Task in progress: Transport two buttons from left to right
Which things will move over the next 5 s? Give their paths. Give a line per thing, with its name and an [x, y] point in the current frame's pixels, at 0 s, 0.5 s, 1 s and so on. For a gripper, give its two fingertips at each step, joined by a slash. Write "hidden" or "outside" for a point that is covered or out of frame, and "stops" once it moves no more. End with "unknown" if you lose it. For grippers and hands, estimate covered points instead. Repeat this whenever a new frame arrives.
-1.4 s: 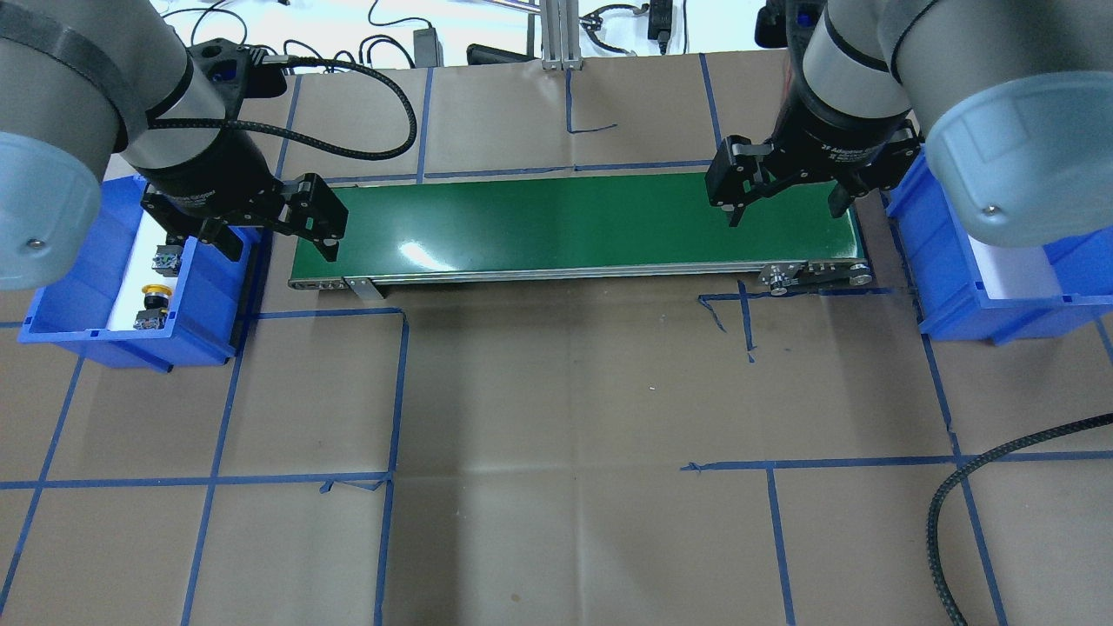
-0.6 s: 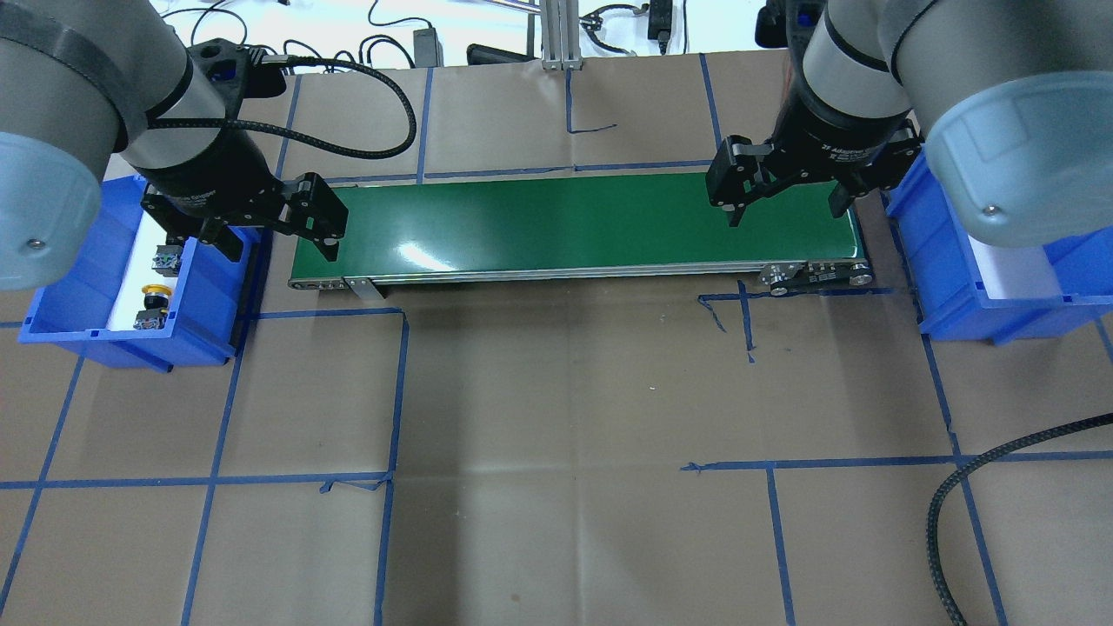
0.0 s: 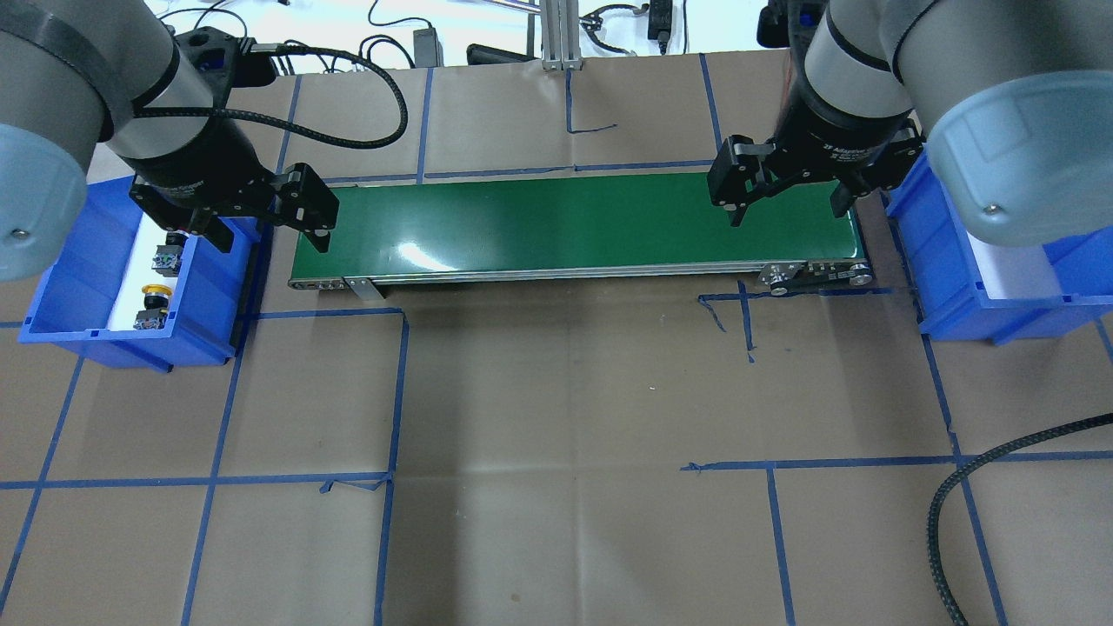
yellow-capped push button: [153, 308] [153, 308] [153, 308] [153, 308] [153, 308] [153, 308] [153, 308] [153, 308] [150, 304] [93, 266] [106, 230]
robot's left gripper: [225, 241]/[313, 240] [126, 237]/[214, 230] [29, 252]/[111, 248] [29, 255]/[100, 253] [69, 262]/[132, 261] [96, 291]/[156, 290] [117, 311]/[176, 310] [127, 316]/[180, 315] [134, 307]/[160, 306] [83, 269]/[111, 268] [87, 227]/[116, 228]

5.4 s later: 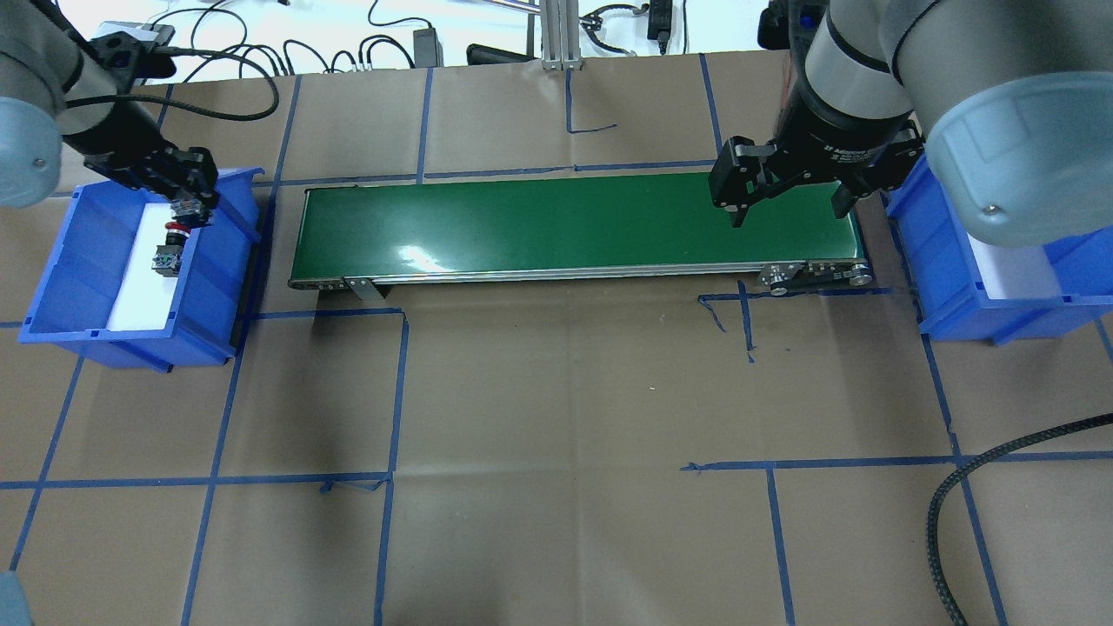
yellow-capped push button: [190, 197] [261, 203] [333, 210] [380, 214] [395, 215] [410, 216] [424, 216] [438, 215] [451, 214] [466, 214] [477, 213]
robot's left gripper: [190, 201]/[219, 202] [303, 219]/[331, 219] [355, 220]/[380, 221] [370, 219]/[396, 220] [350, 174]/[412, 177] [312, 143]/[380, 147] [214, 135]/[282, 139] [98, 167]/[163, 169] [85, 198]/[147, 199] [110, 222]/[169, 223] [134, 241]/[190, 242]

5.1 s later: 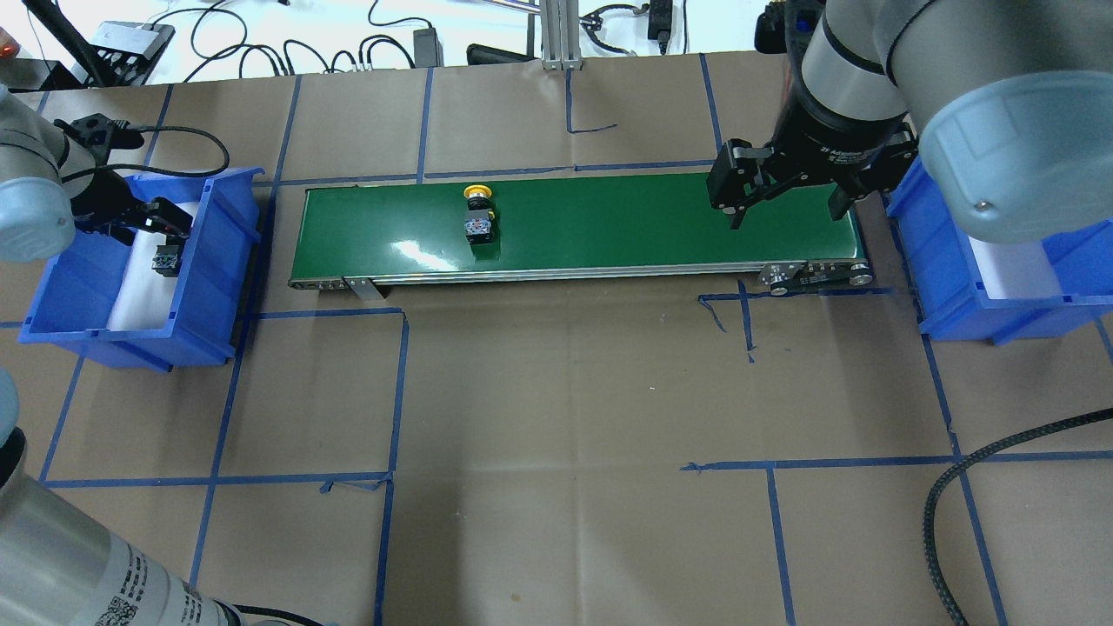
yellow-capped push button: [478, 212] [500, 212] [515, 212] [531, 210] [544, 210] [558, 210] [574, 209] [587, 209] [601, 209] [617, 208] [633, 207]
red-capped push button: [170, 249] [170, 249] [156, 235] [118, 213] [106, 209] [161, 199] [254, 192] [318, 200] [335, 207] [343, 213] [350, 218]
robot's left gripper: [139, 245]/[195, 246] [150, 247]/[192, 247] [143, 229]/[168, 230] [102, 207]/[129, 208] [95, 206]/[123, 206] [149, 196]/[178, 193] [247, 192]/[277, 186] [316, 203]/[344, 199] [325, 205]/[352, 203] [332, 212]/[358, 210] [334, 217]/[360, 216]
robot's right gripper: [736, 219]/[829, 212] [735, 219]/[829, 211] [736, 219]/[829, 211] [735, 219]/[828, 212] [735, 220]/[827, 212] [735, 221]/[827, 213] [732, 219]/[824, 212] [719, 210]/[809, 205] [693, 179]/[774, 180] [704, 169]/[779, 173] [709, 178]/[780, 185]

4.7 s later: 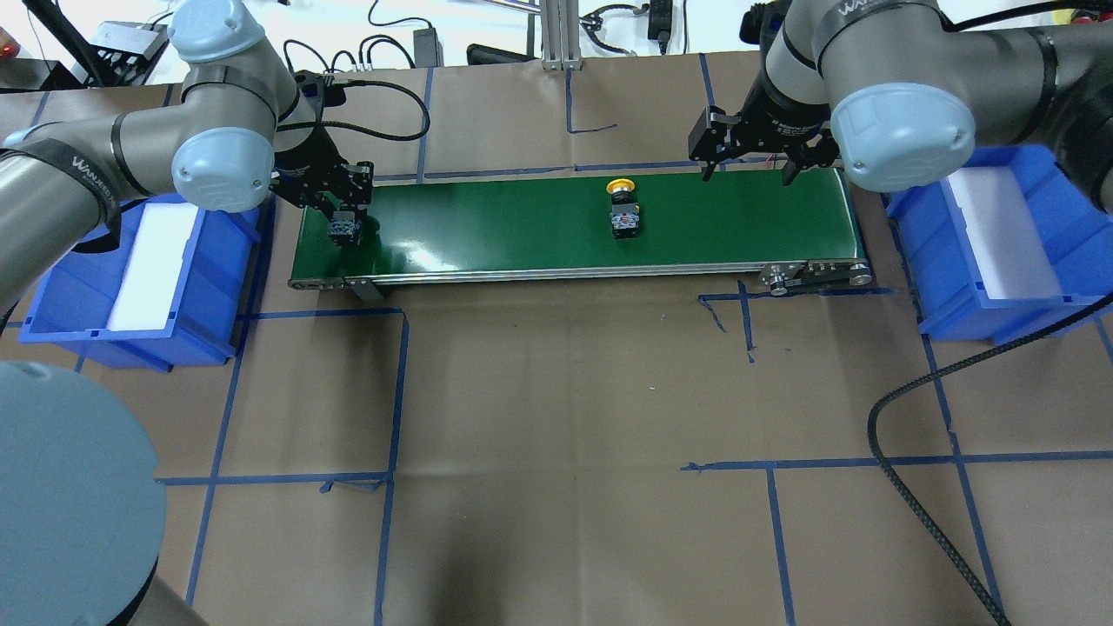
yellow-capped push button: [623, 207] [641, 207] [651, 207] [667, 206] [686, 205] [703, 205] [718, 205] [728, 199] [799, 154] [935, 114] [1016, 143]
red-capped push button: [346, 216] [354, 220] [363, 221] [377, 221] [395, 221] [411, 221] [425, 220] [440, 219] [456, 218] [473, 217] [485, 217]
robot's left gripper: [334, 217]/[359, 215] [332, 216]/[361, 214] [298, 199]/[359, 195] [277, 197]/[348, 193] [276, 202]/[356, 199] [247, 241]/[332, 237] [241, 233]/[327, 228] stops
robot's right gripper: [711, 173]/[783, 179] [707, 182]/[777, 190] [700, 195]/[767, 204] [694, 205]/[758, 214] [703, 190]/[768, 195] [698, 199]/[762, 204] [693, 212]/[754, 217] [710, 212]/[741, 215] [755, 168]/[784, 169] [932, 118]/[965, 116] [1011, 176]/[1043, 173]

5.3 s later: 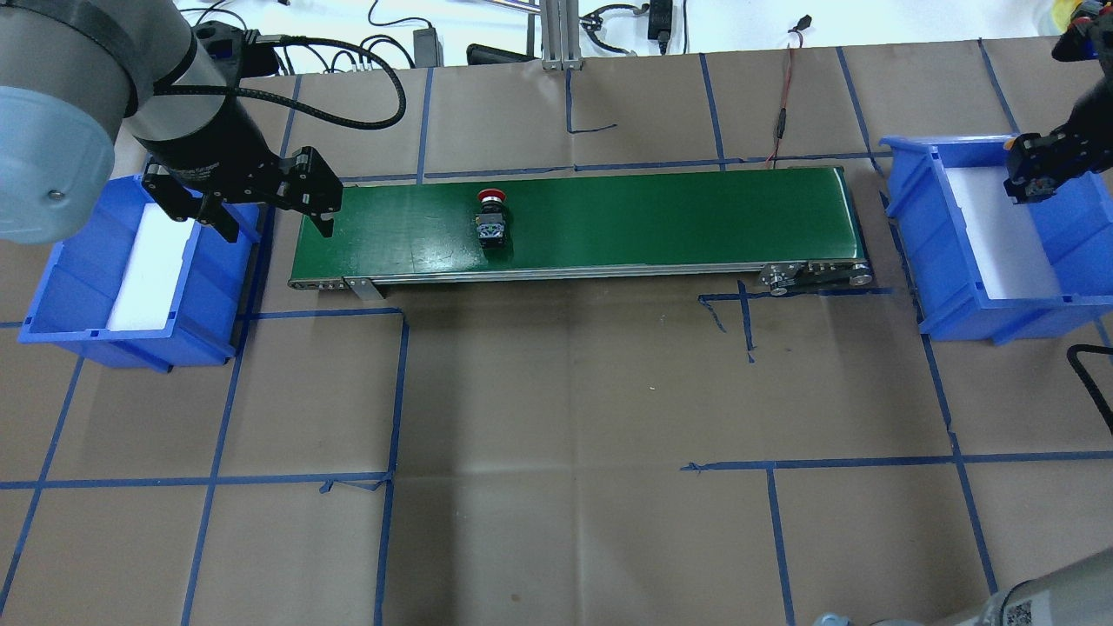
yellow-capped push button: [1028, 170] [1004, 241] [998, 263] stops
red-capped push button: [490, 217] [513, 216] [529, 216] [545, 216] [562, 214] [575, 214] [590, 214] [606, 213] [621, 212] [638, 212] [654, 210]
robot's right gripper: [1014, 213]/[1045, 211] [989, 257]/[1018, 256] [986, 277]/[1013, 277] [979, 279]/[1019, 279] [983, 263]/[1040, 263] [1021, 192]/[1096, 189] [1005, 160]/[1089, 175] [853, 122]/[942, 125] [780, 139]/[865, 131] [782, 154]/[866, 144] [767, 168]/[846, 160]

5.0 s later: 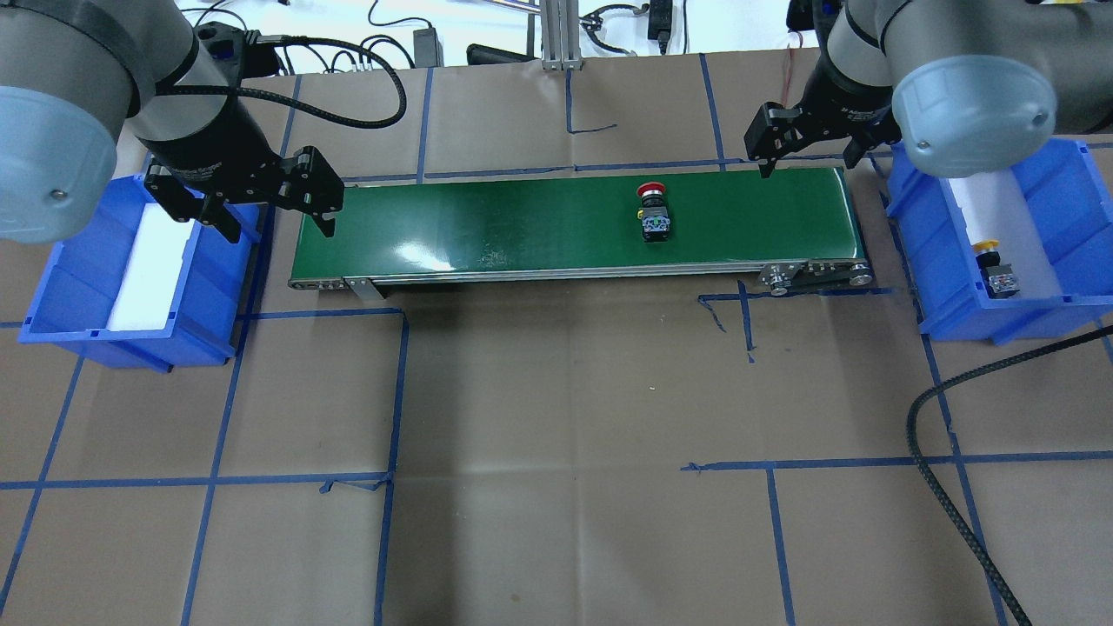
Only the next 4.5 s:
red-capped push button: [654, 210] [669, 210] [682, 210] [697, 210] [714, 209] [729, 209] [743, 209] [778, 178] [896, 111] [1001, 133]
robot's right gripper: [767, 168]/[846, 160] [740, 159]/[811, 155] [727, 173]/[792, 170] [716, 185]/[780, 183] [707, 191]/[769, 191] [700, 207]/[759, 208] [721, 215]/[760, 213] [759, 181]/[788, 179] [923, 104]/[955, 103] [998, 134]/[1027, 131]

